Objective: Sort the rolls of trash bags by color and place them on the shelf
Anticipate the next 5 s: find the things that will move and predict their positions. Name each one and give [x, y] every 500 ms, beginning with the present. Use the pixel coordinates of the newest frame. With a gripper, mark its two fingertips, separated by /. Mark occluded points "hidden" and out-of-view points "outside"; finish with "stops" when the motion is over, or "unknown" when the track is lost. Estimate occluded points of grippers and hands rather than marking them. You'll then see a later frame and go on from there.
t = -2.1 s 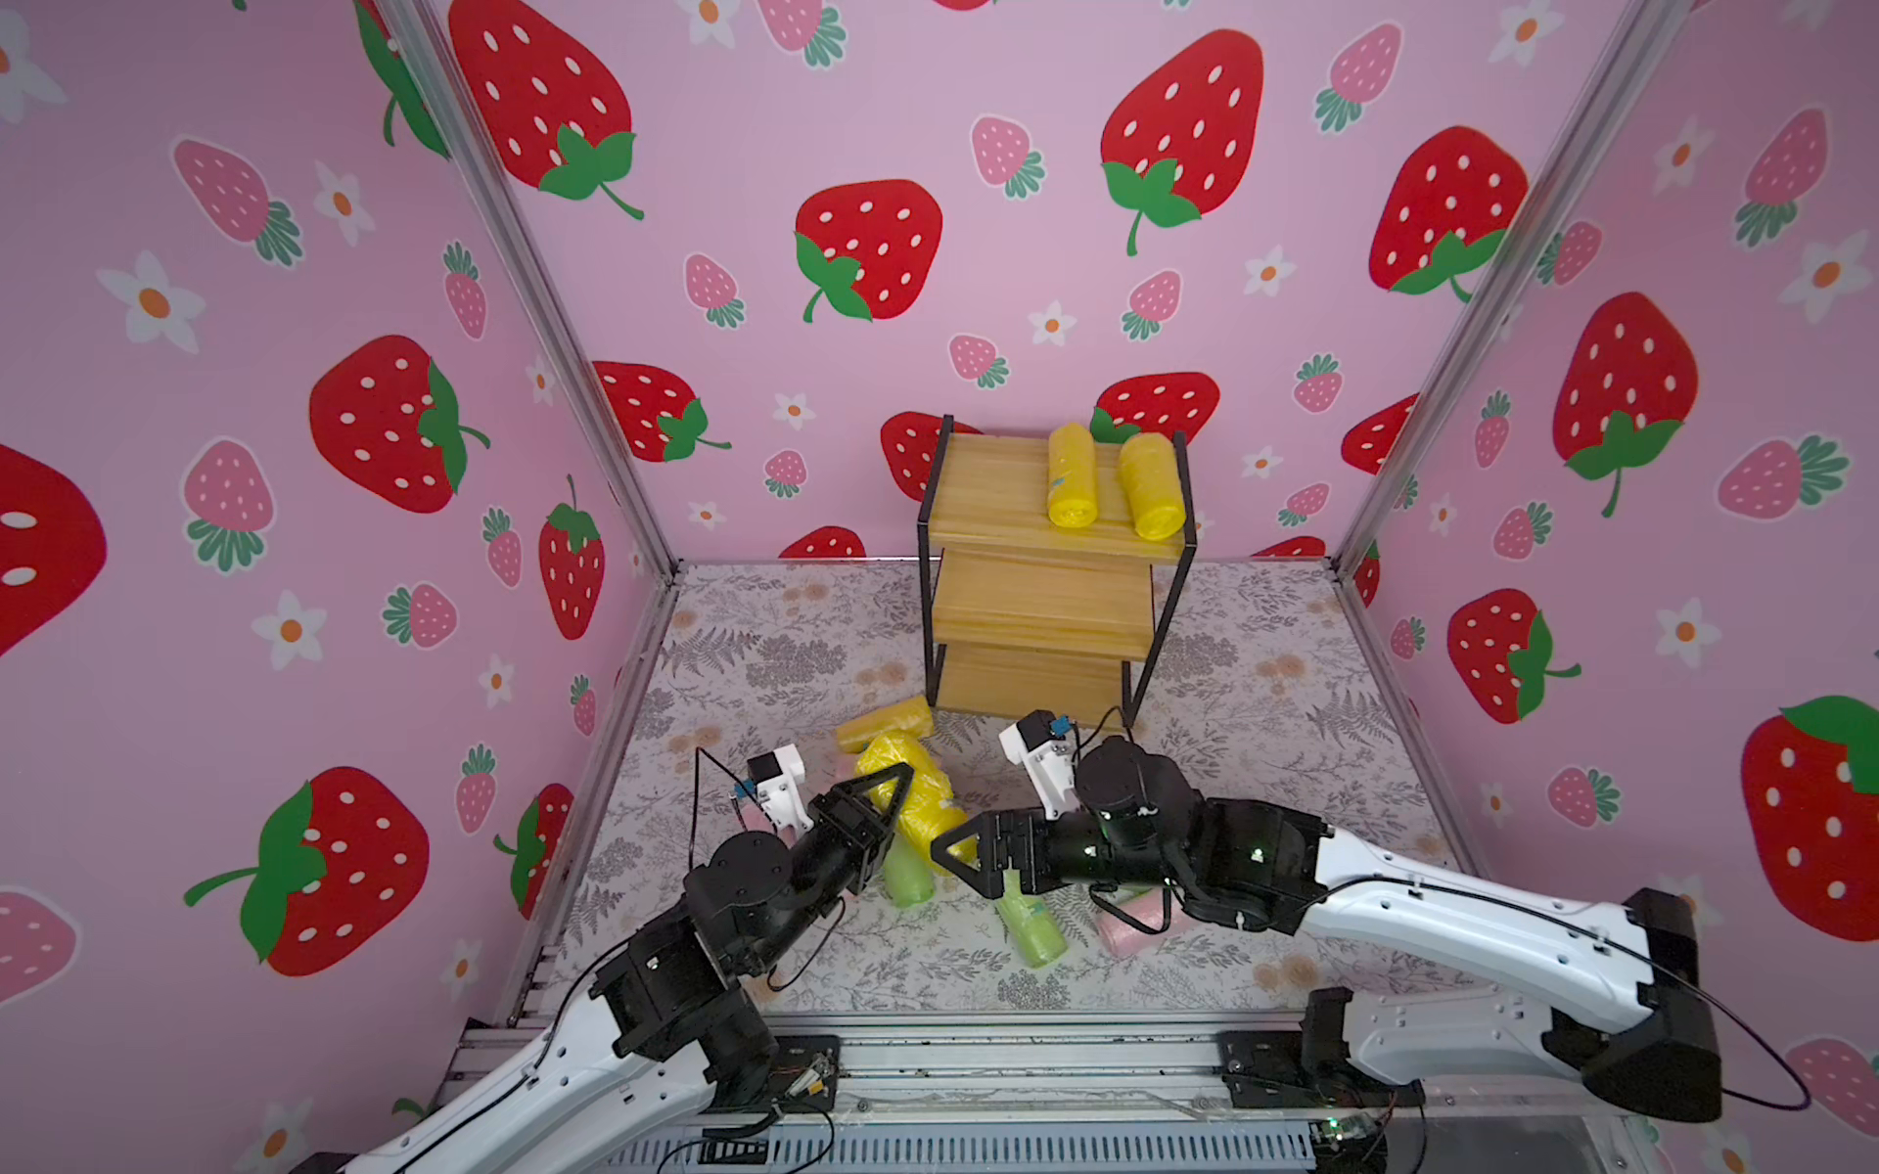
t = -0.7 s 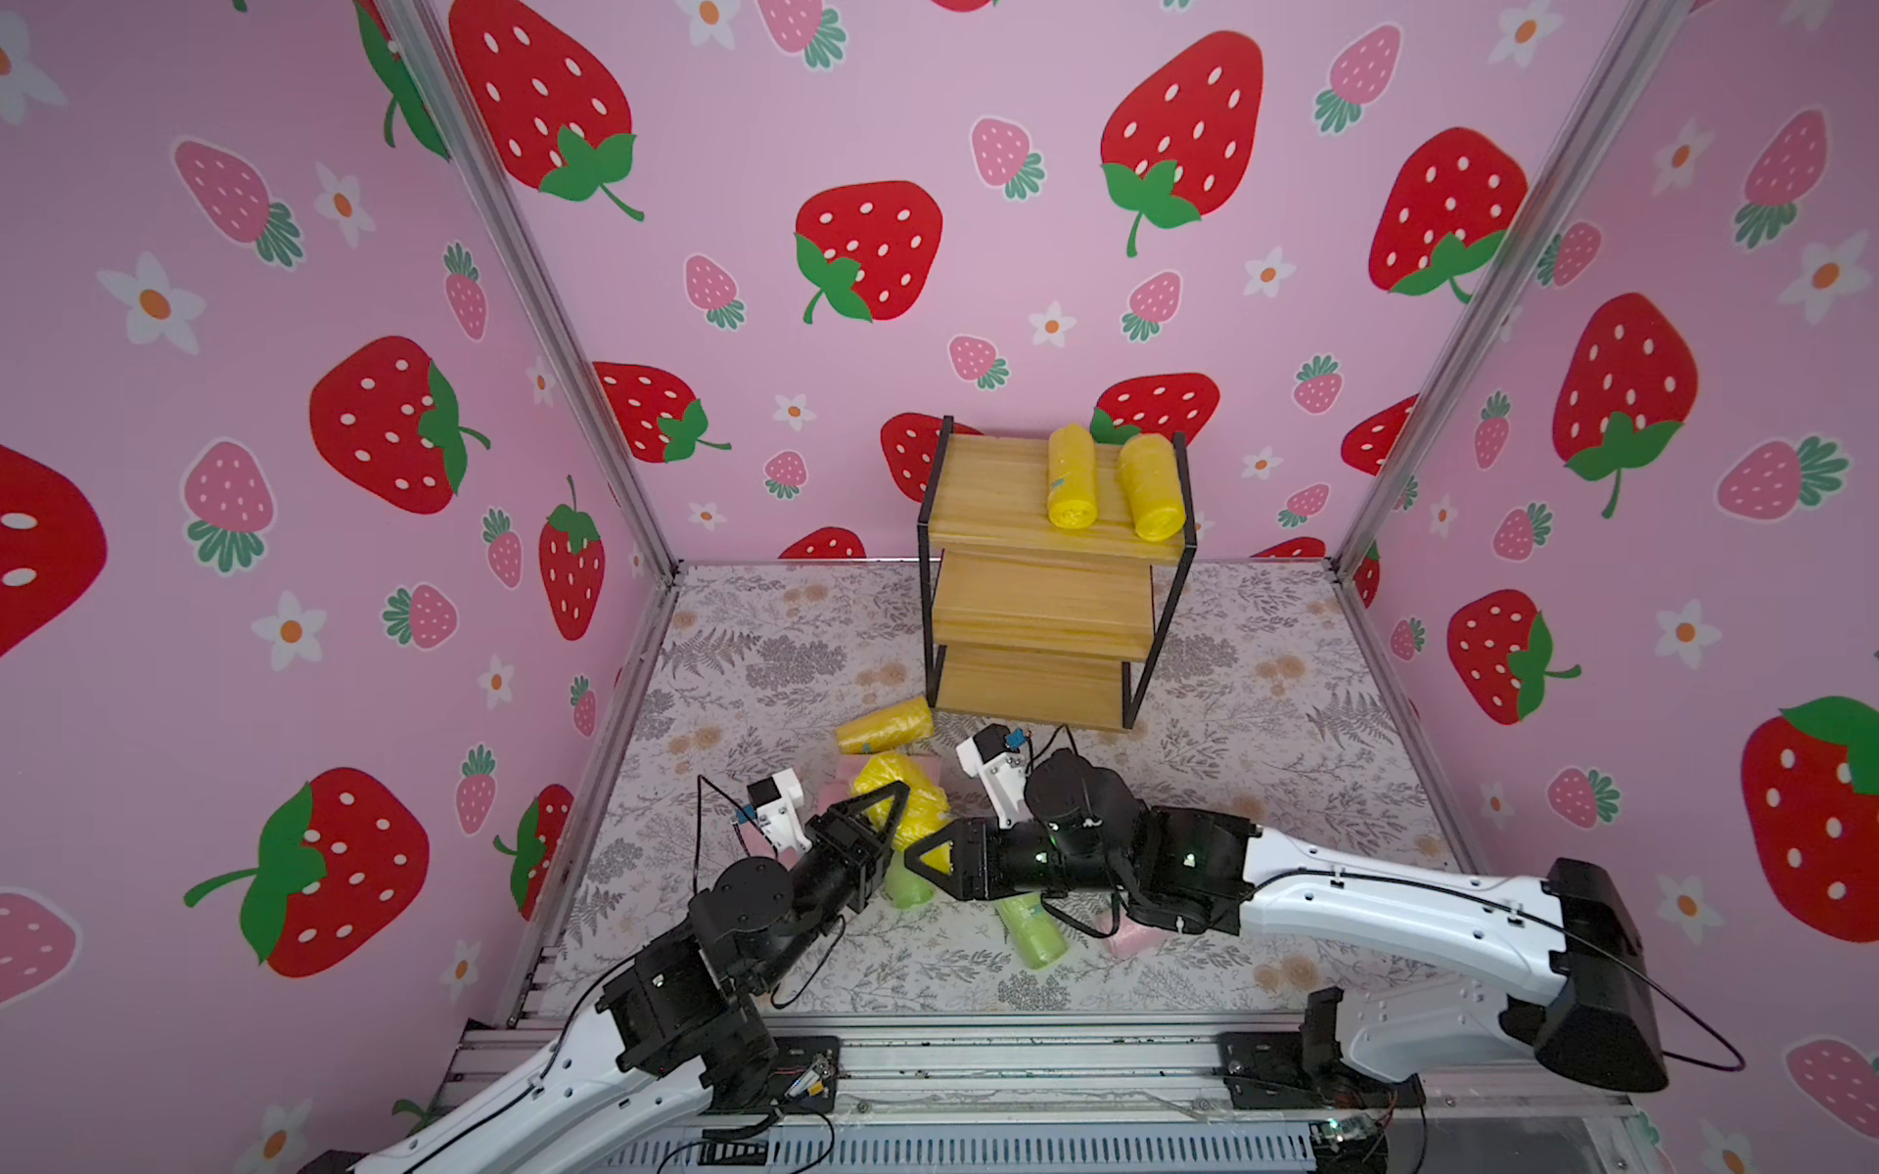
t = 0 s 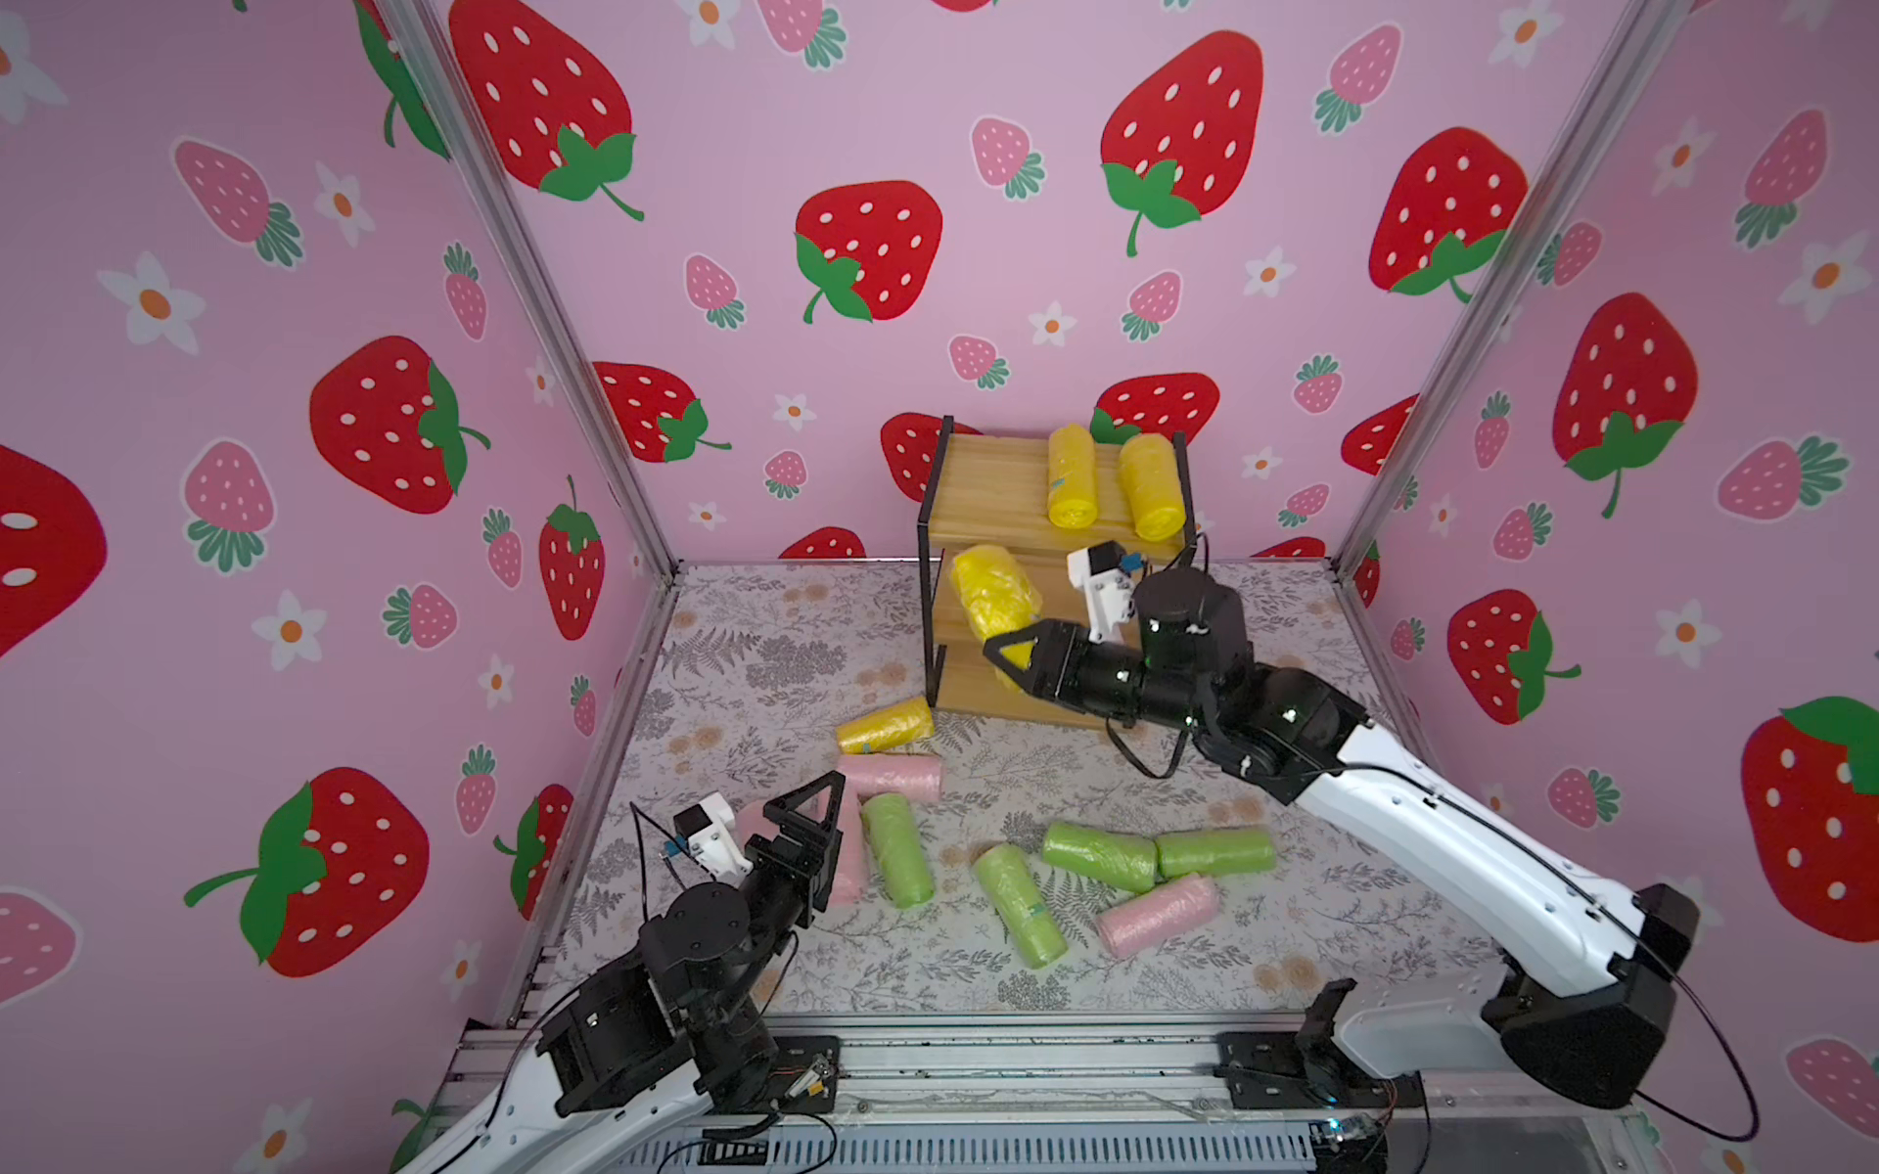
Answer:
yellow trash bag roll: [1001, 605] [1039, 437] [1022, 464] [1001, 471] [981, 478] stops
robot's left gripper: [837, 828]/[842, 776] [830, 843]/[850, 789] [834, 836]/[869, 790] [794, 825]/[854, 782] [805, 819]/[869, 764] [835, 732]/[887, 693] [809, 686]/[861, 660] [871, 756]/[904, 700] [876, 752]/[895, 695] [888, 747]/[904, 697] [872, 749]/[885, 719]
robot's right gripper: [981, 648]/[1001, 657] [1003, 473]/[1021, 490] [997, 462]/[1024, 489] [1038, 421]/[1077, 446] [1174, 614]/[1235, 603] [1240, 762]/[1309, 750] [1240, 794]/[1311, 788] [1267, 817]/[1338, 814] [1260, 820]/[1331, 815] [1244, 822]/[1314, 816] [1232, 820]/[1302, 814]

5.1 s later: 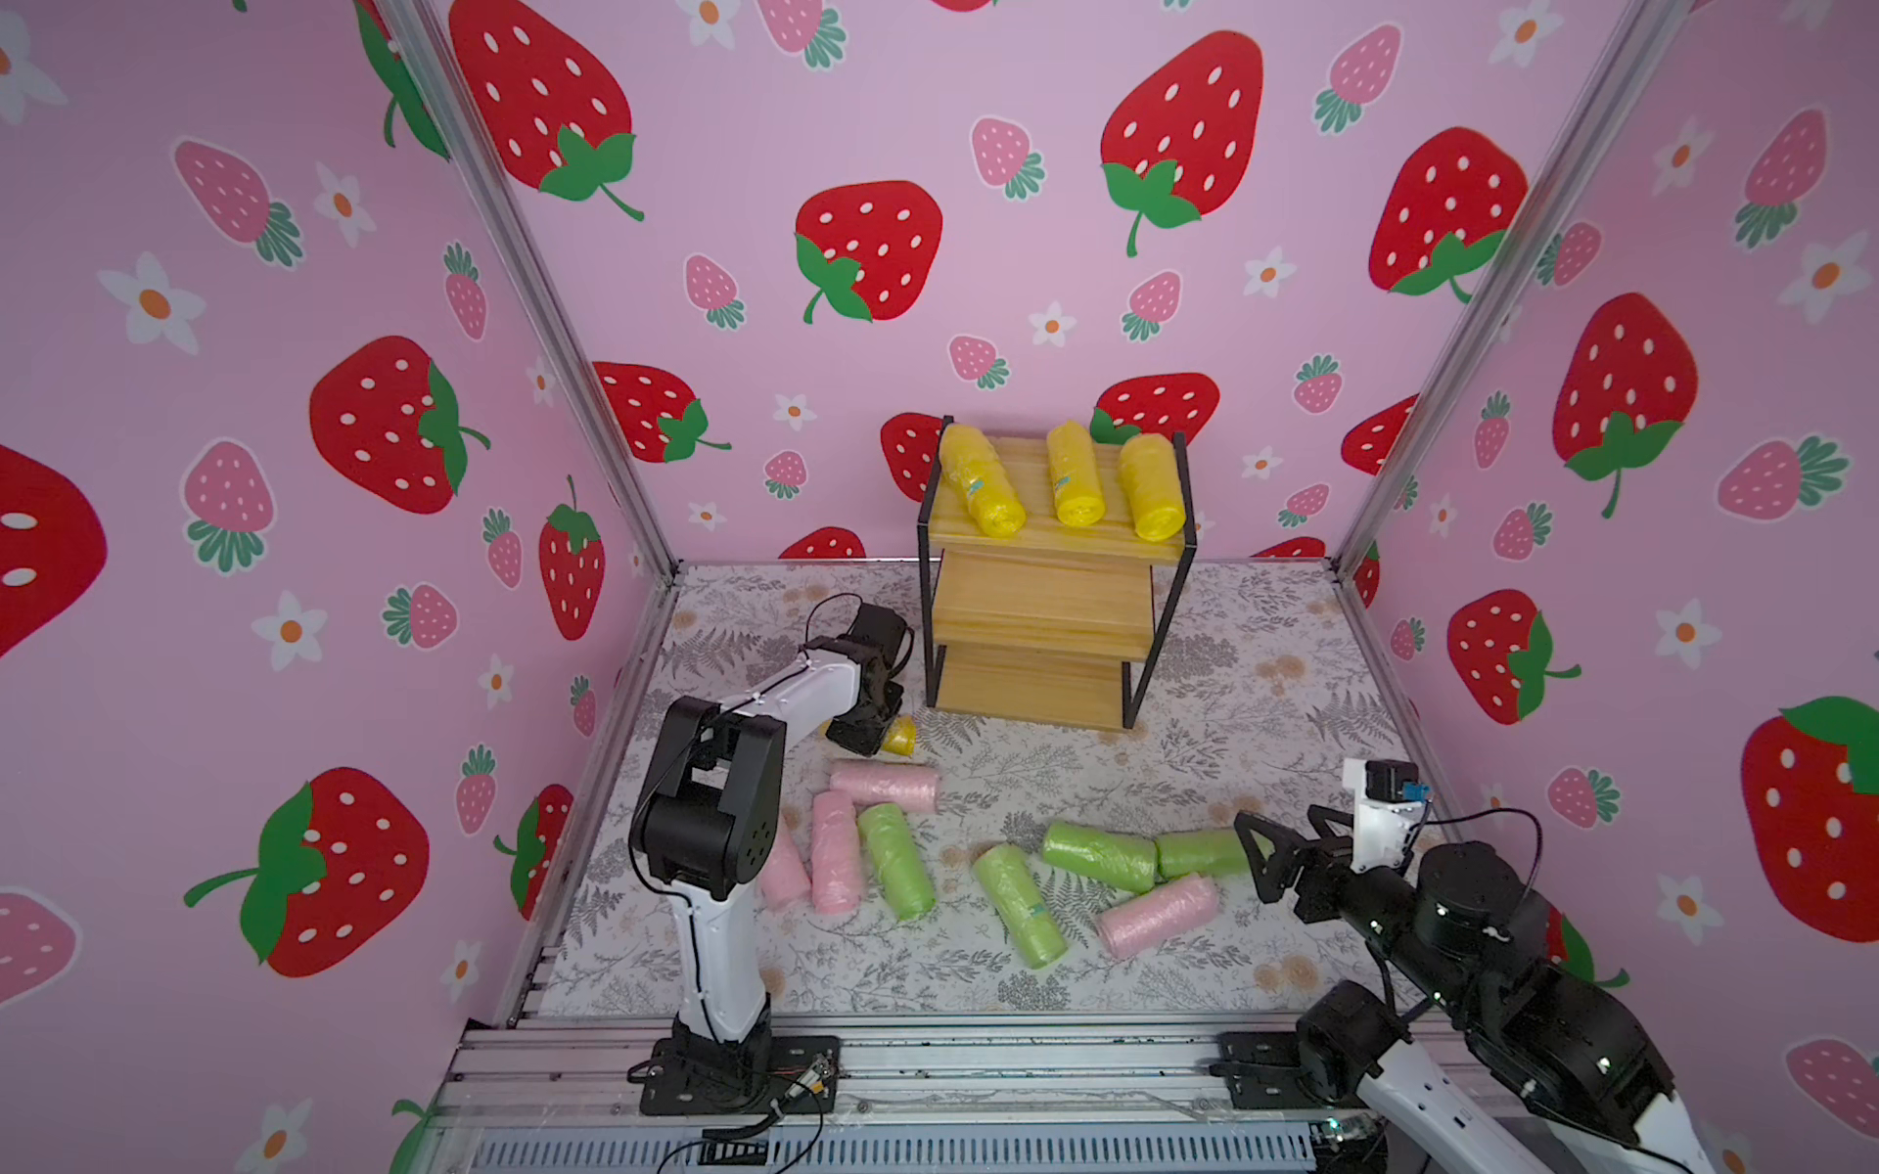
yellow trash bag roll: [872, 728] [862, 699] [909, 782] [907, 795] [912, 795] [912, 793] [911, 791] [924, 791] [973, 743] [997, 645] [1020, 546]
robot's left gripper: [869, 742]/[880, 721] [852, 703]/[871, 683] [908, 797]/[924, 780] [915, 805]/[925, 791] [922, 805]/[931, 792] [923, 806]/[931, 793] [919, 796]/[927, 782] [922, 814]/[945, 783] [785, 787]/[805, 765] [827, 813]/[861, 785] [862, 823]/[898, 794]
robot's right gripper: [1232, 820]/[1302, 814] [1250, 802]/[1321, 786] [1058, 842]/[1106, 833] [923, 838]/[979, 830] [915, 822]/[961, 817] [919, 820]/[944, 819] [914, 814]/[928, 814] [926, 821]/[938, 821] [994, 736]/[1006, 738] [1054, 472]/[1067, 477] [1050, 470]/[1064, 476]

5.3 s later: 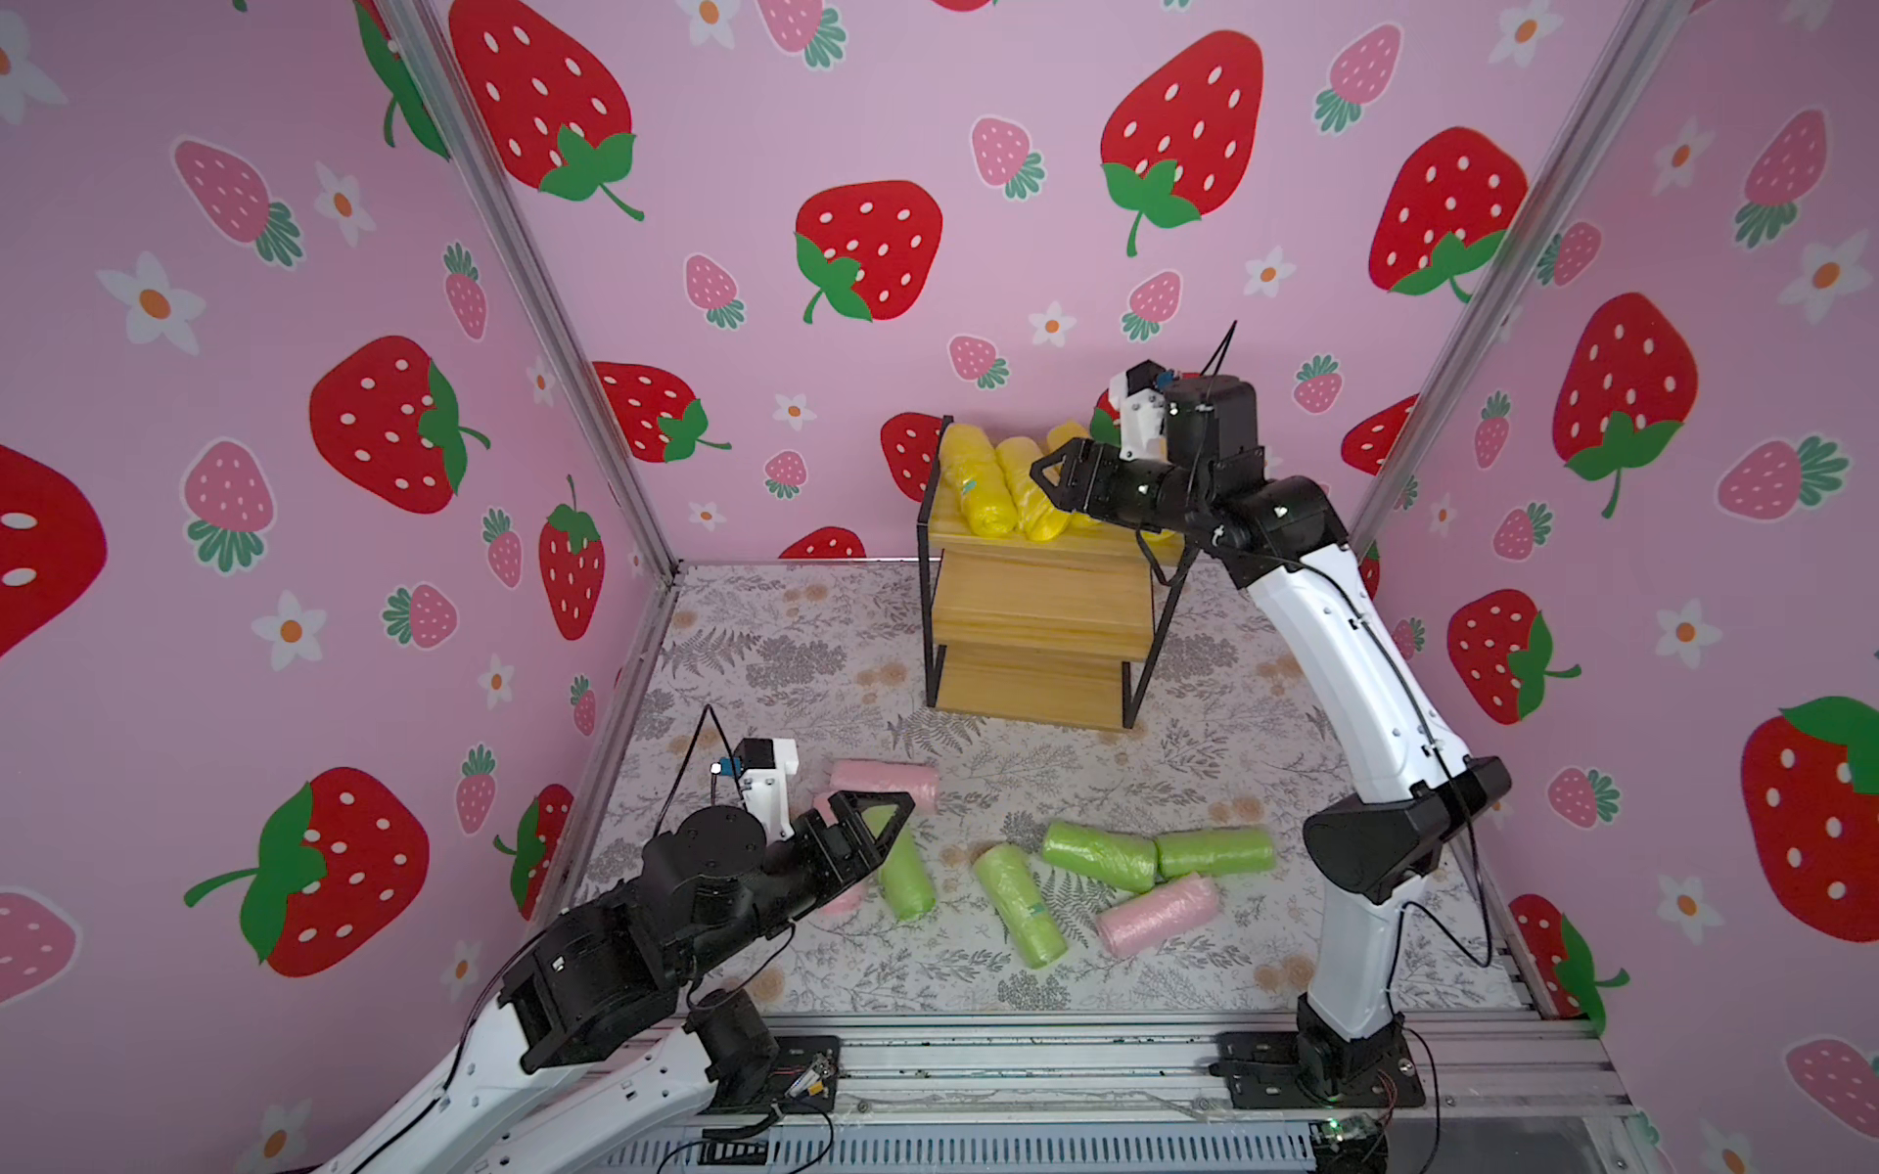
robot's left gripper: [873, 832]/[913, 802] [829, 867]/[887, 830] [858, 896]/[921, 858] [858, 887]/[915, 851] [869, 857]/[922, 826] [871, 846]/[910, 824] [880, 848]/[894, 837] [879, 848]/[889, 833] [888, 849]/[897, 833] stops
robot's right gripper: [1031, 473]/[1072, 485] [1087, 531]/[1145, 528] [1194, 780]/[1268, 779] [1205, 812]/[1275, 819] [1207, 824]/[1277, 829] [1223, 823]/[1293, 828] [1254, 843]/[1311, 832] [1087, 839]/[1129, 841] [952, 866]/[1004, 857] [904, 894]/[960, 878] [911, 885]/[947, 876]

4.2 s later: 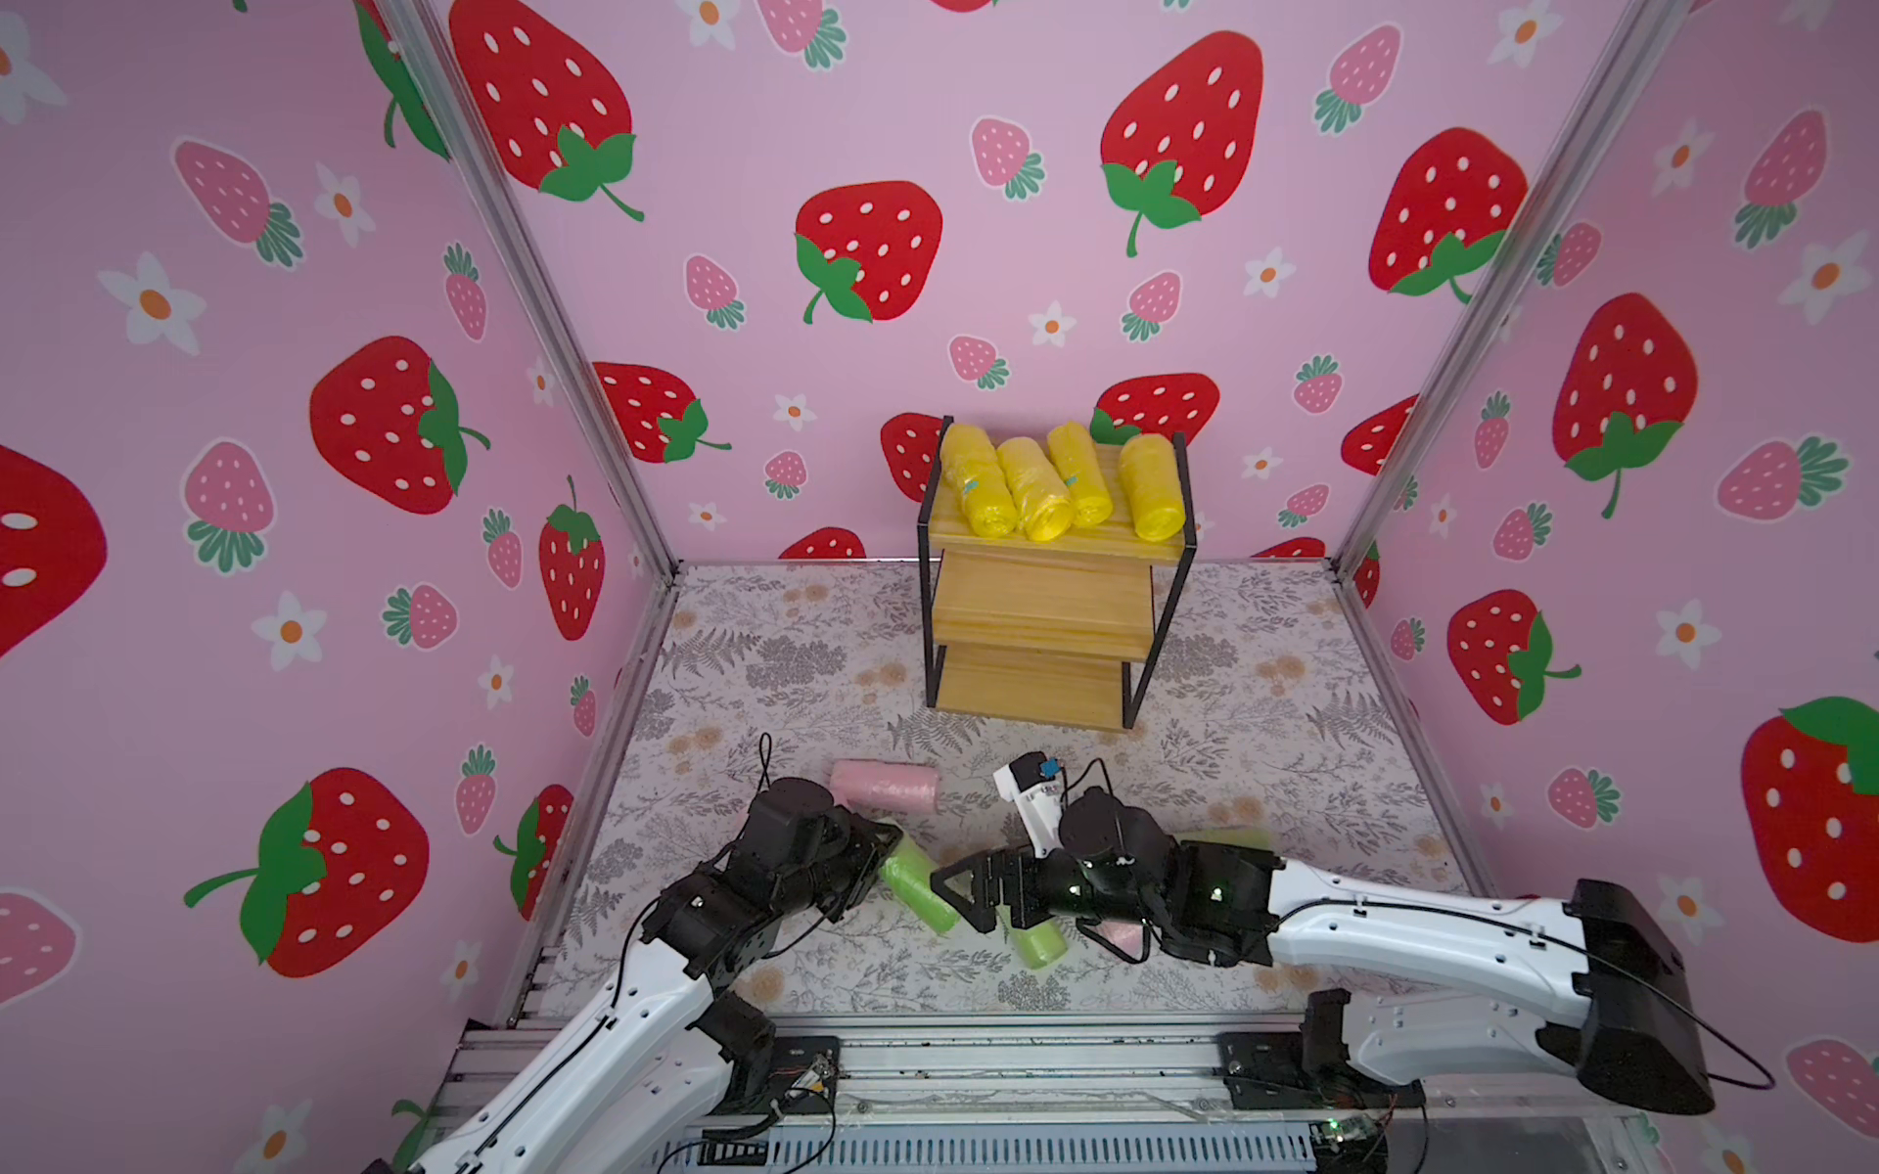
green trash bag roll: [913, 878] [917, 872] [917, 870] [920, 857] [956, 783] [981, 647] [982, 581] [992, 579] stops
robot's left gripper: [891, 849]/[899, 832] [893, 838]/[901, 821] [891, 837]/[899, 821] [879, 852]/[899, 804] [808, 852]/[827, 800] [797, 859]/[817, 814] [791, 873]/[817, 830] [799, 885]/[832, 839] [810, 896]/[856, 841] [818, 894]/[871, 839] [835, 858]/[889, 801]
robot's right gripper: [926, 874]/[979, 862] [904, 895]/[960, 880] [910, 883]/[937, 877] [915, 881]/[936, 879] [951, 814]/[968, 822] [983, 635]/[991, 652] [984, 572]/[988, 591] [993, 577]/[998, 598] [1006, 577]/[1021, 616] [1018, 610]/[1034, 648] [1012, 670]/[1043, 695]

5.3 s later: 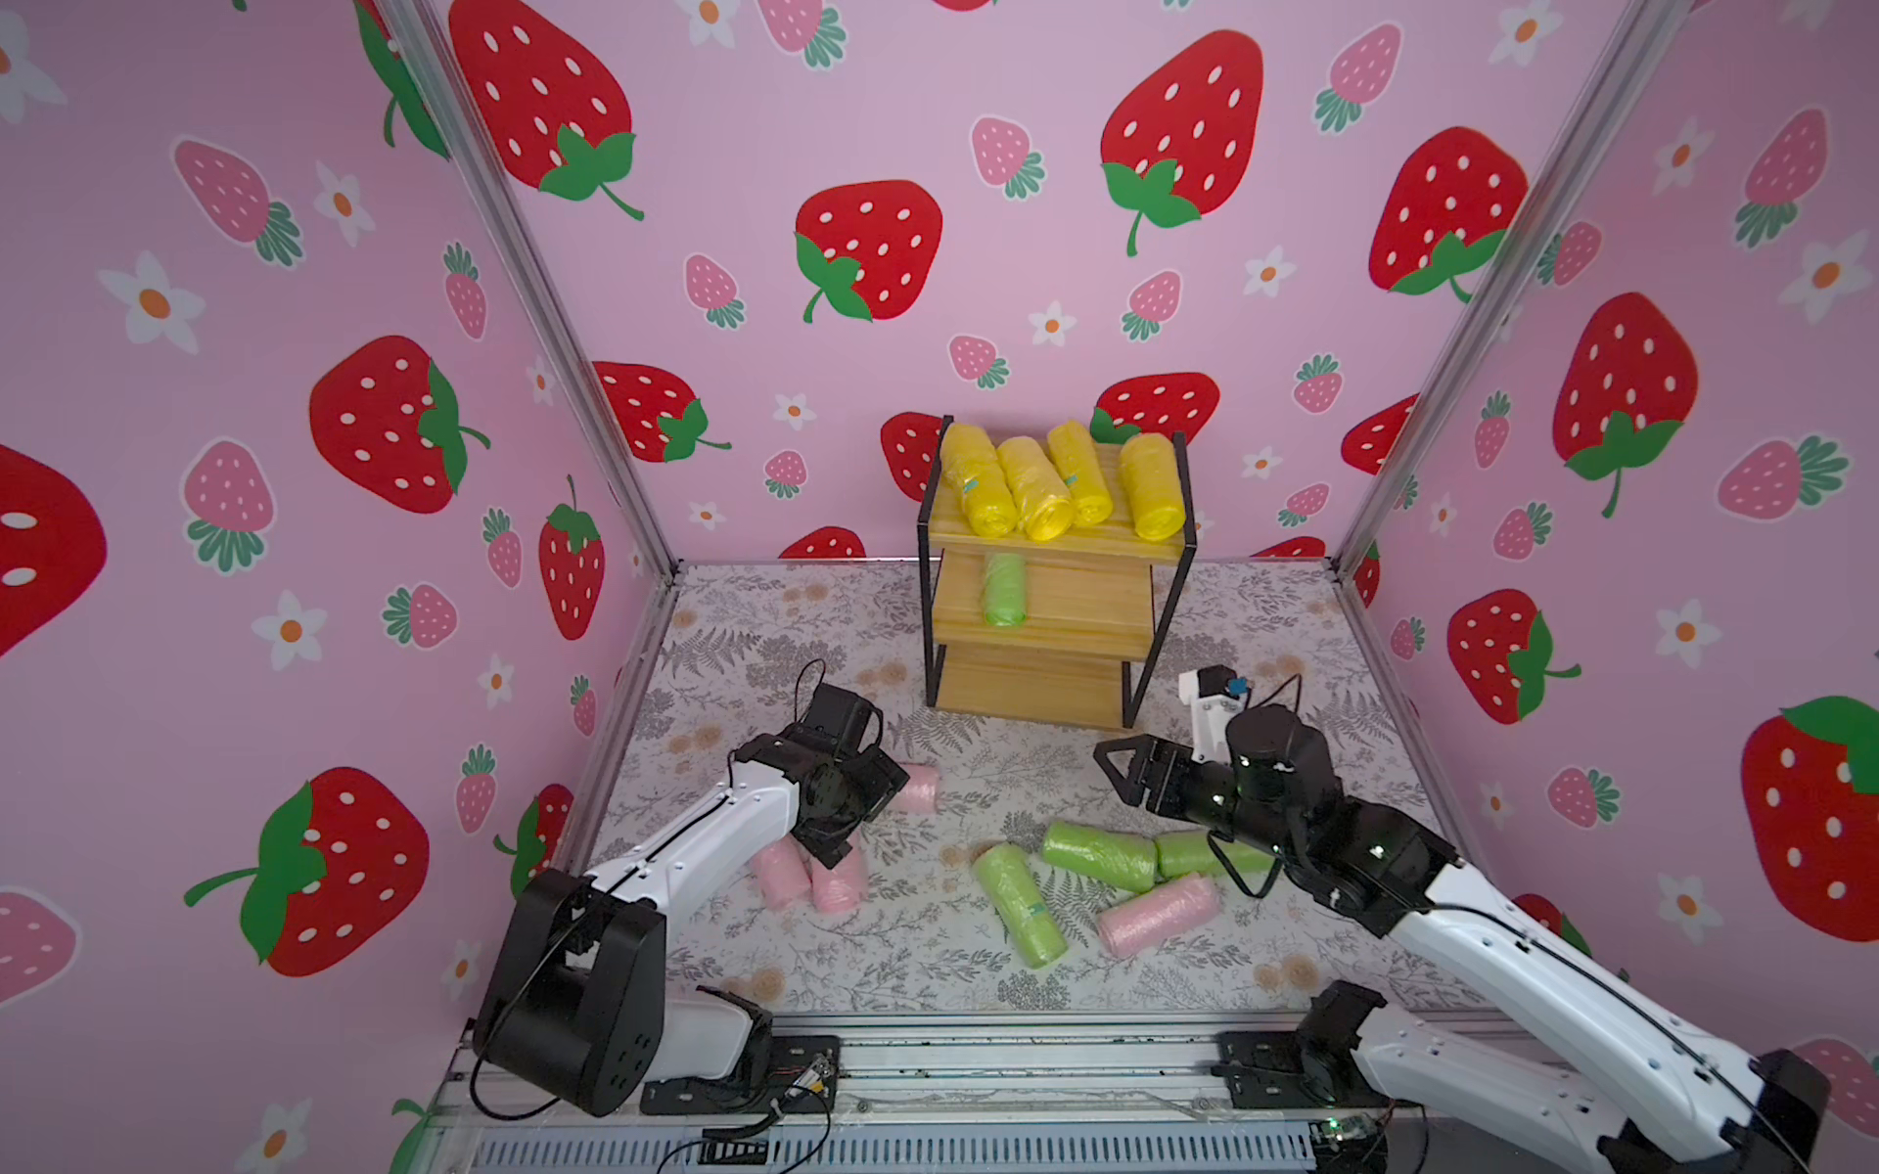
pink trash bag roll: [884, 784] [887, 787] [887, 784] [896, 779] [922, 773] [936, 780] [941, 788] [942, 800] [960, 800] [982, 739] [989, 686]
robot's left gripper: [849, 843]/[897, 787] [863, 814]/[901, 762] [858, 802]/[892, 763] [880, 776]/[893, 761] [904, 767]/[918, 749] [932, 795]/[947, 776] [926, 799]/[938, 779] [924, 799]/[937, 779] [896, 801]/[926, 768] [843, 790]/[887, 761] [818, 802]/[870, 773]
robot's right gripper: [1090, 748]/[1130, 759] [1161, 807]/[1206, 815] [1163, 829]/[1209, 839] [1154, 834]/[1200, 847] [1128, 790]/[1189, 805] [964, 818]/[1020, 828] [935, 816]/[983, 830] [937, 818]/[952, 824] [957, 823]/[966, 828] [991, 745]/[996, 753] [986, 686]/[986, 695]

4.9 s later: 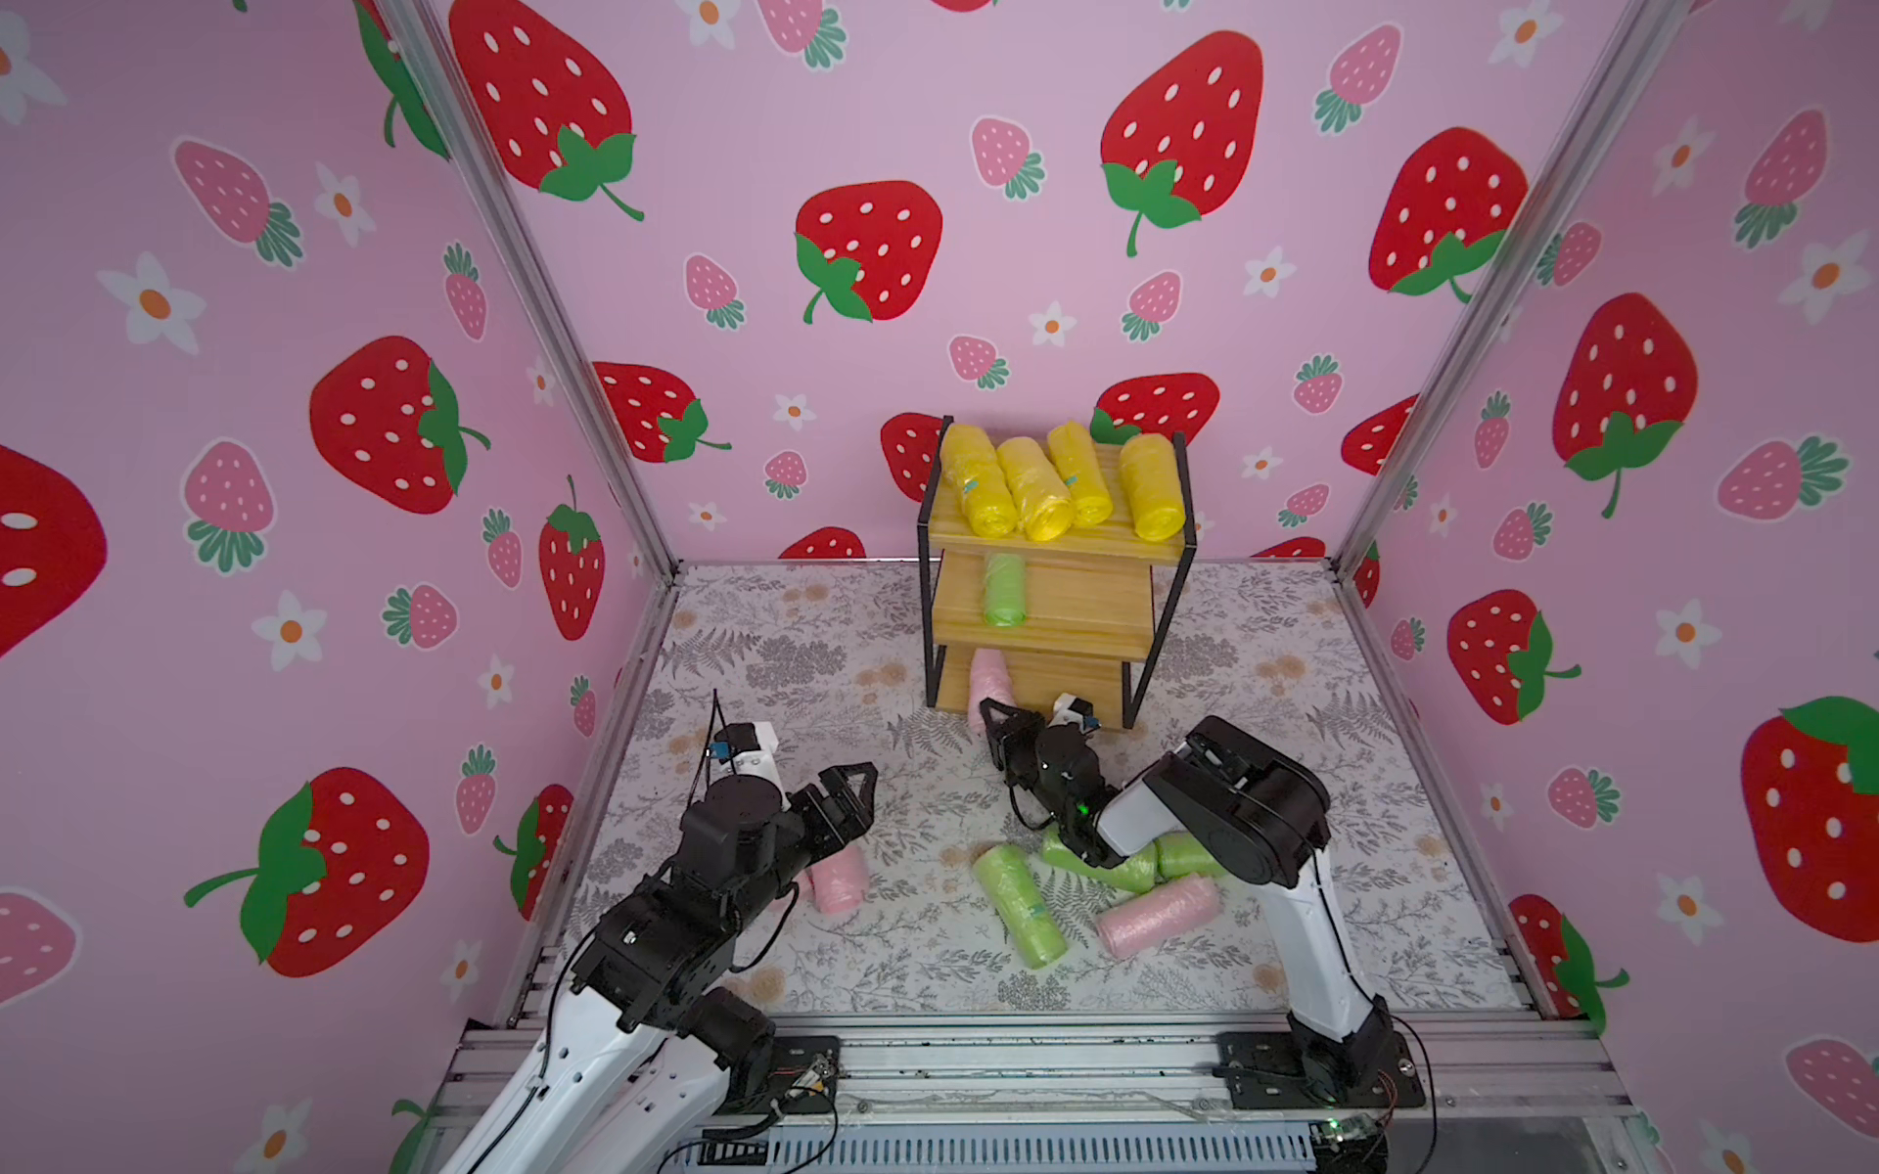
pink trash bag roll: [989, 690] [989, 672] [969, 660] stops
pink trash bag roll: [834, 854] [834, 854] [834, 854] [834, 854] [834, 854] [834, 854] [846, 854] [860, 846] [876, 845] stops
robot's left gripper: [822, 798]/[874, 769] [821, 830]/[874, 798] [811, 859]/[866, 821] [810, 879]/[862, 834] [802, 869]/[855, 828] [796, 836]/[848, 806] [814, 835]/[863, 810] [845, 824]/[870, 812] [860, 828]/[883, 812] stops
robot's right gripper: [989, 701]/[990, 710] [994, 651]/[994, 660] [978, 642]/[980, 666] [987, 673]/[990, 700] [987, 730]/[993, 759] [991, 734]/[1003, 762] [1050, 774]/[1079, 797] [1089, 802]/[1124, 824] [1026, 783]/[1080, 796] [903, 852]/[963, 851] [870, 855]/[916, 857]

